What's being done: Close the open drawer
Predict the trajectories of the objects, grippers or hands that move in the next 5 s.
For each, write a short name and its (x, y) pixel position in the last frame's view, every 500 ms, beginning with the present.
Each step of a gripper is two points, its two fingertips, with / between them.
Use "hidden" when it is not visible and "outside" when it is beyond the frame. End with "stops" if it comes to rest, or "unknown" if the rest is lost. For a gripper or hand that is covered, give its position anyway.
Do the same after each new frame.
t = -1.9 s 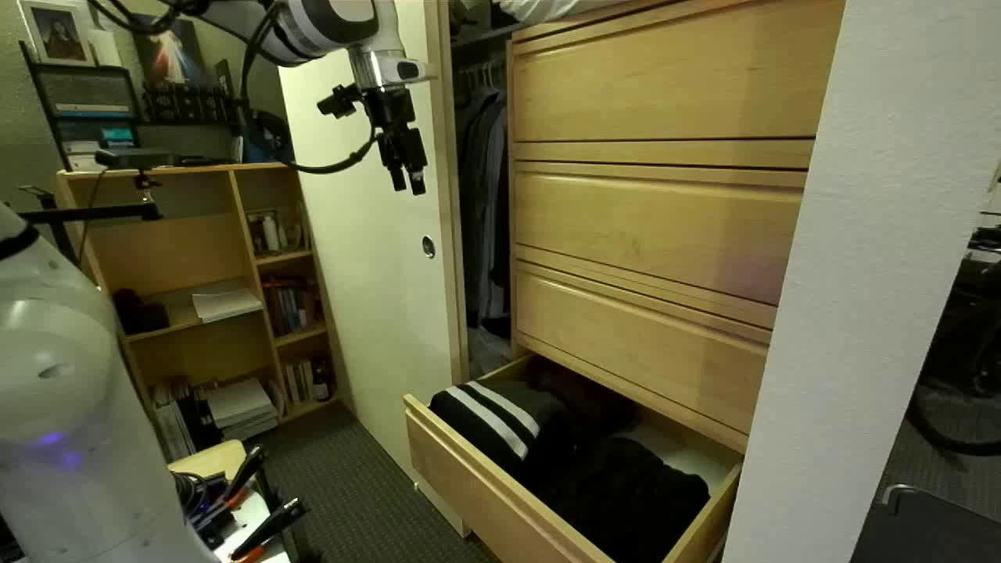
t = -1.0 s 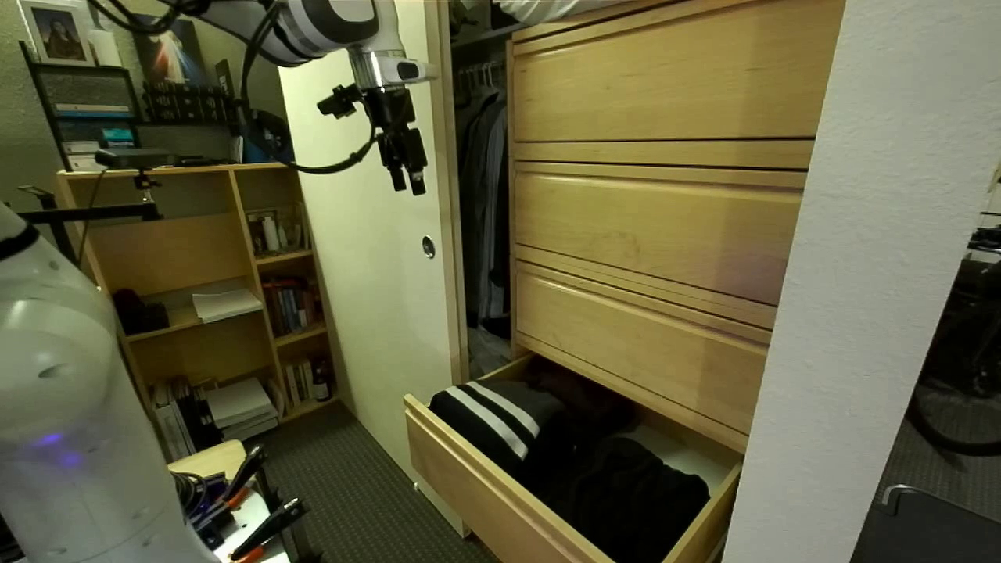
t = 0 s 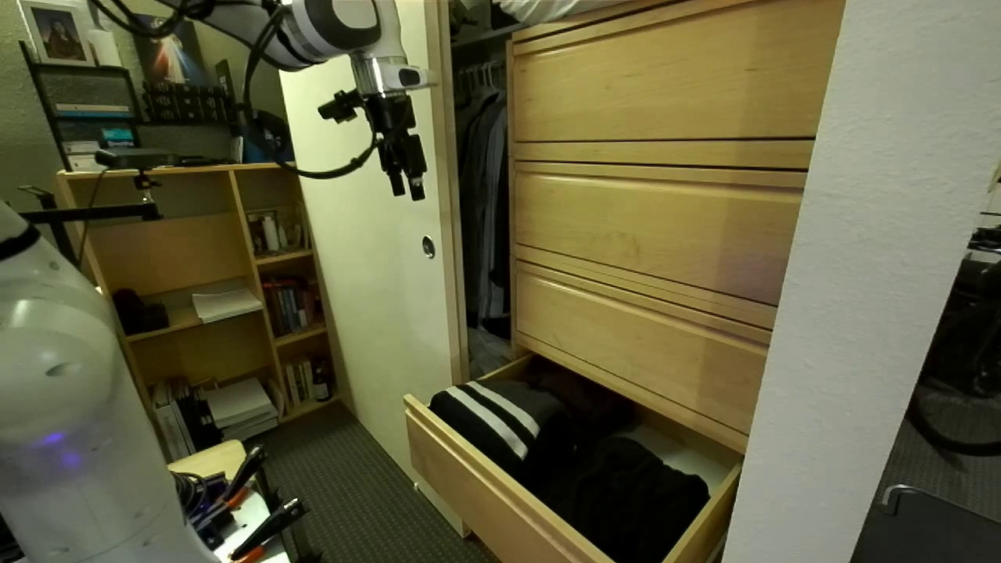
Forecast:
gripper: (419, 199)/(402, 196) (422, 236)/(405, 231) (427, 276)/(406, 270) (428, 307)/(403, 301) (434, 336)/(405, 330) (439, 367)/(408, 360) (441, 391)/(410, 382) (445, 414)/(414, 401) (450, 431)/(419, 418) (448, 449)/(415, 435) (444, 463)/(411, 449)

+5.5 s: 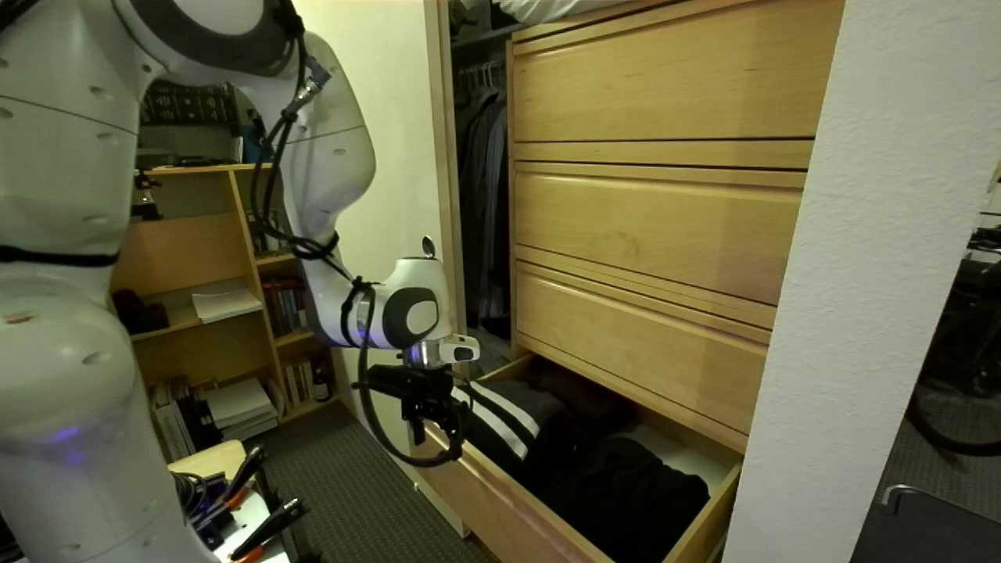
light wooden drawer with clothes: (569, 472) (569, 472) (569, 472) (570, 472) (576, 470) (586, 467) (593, 465) (597, 463) (602, 460) (607, 457) (613, 452)
gripper: (455, 458)/(421, 444) (468, 468)/(435, 455) (473, 476)/(439, 464) (481, 480)/(447, 468) (483, 473)/(449, 463) (487, 437)/(456, 429) (491, 428)/(462, 416) (499, 440)/(471, 428) (510, 435)/(482, 423) (527, 415)/(499, 405) (534, 396)/(507, 387)

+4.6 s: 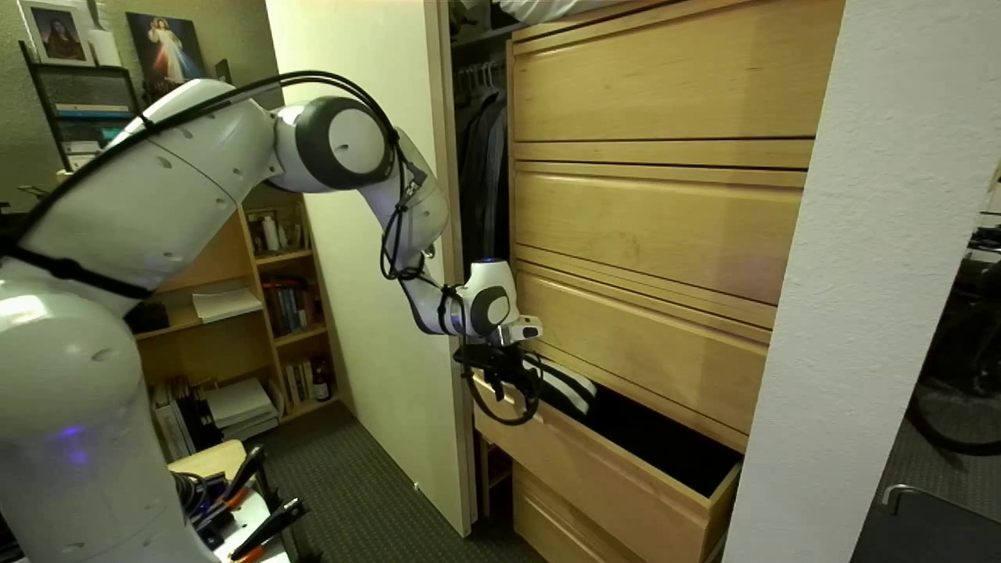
light wooden drawer with clothes: (608, 457) (614, 451) (618, 448) (621, 445) stops
gripper: (529, 411)/(502, 401) (535, 394)/(507, 386) (537, 397)/(510, 389) (548, 393)/(521, 386) (554, 388)/(527, 382) (555, 382)/(529, 377) (549, 373)/(521, 366) (532, 347)/(503, 340) (492, 322)/(462, 317) (465, 316)/(432, 313) (461, 306)/(427, 304)

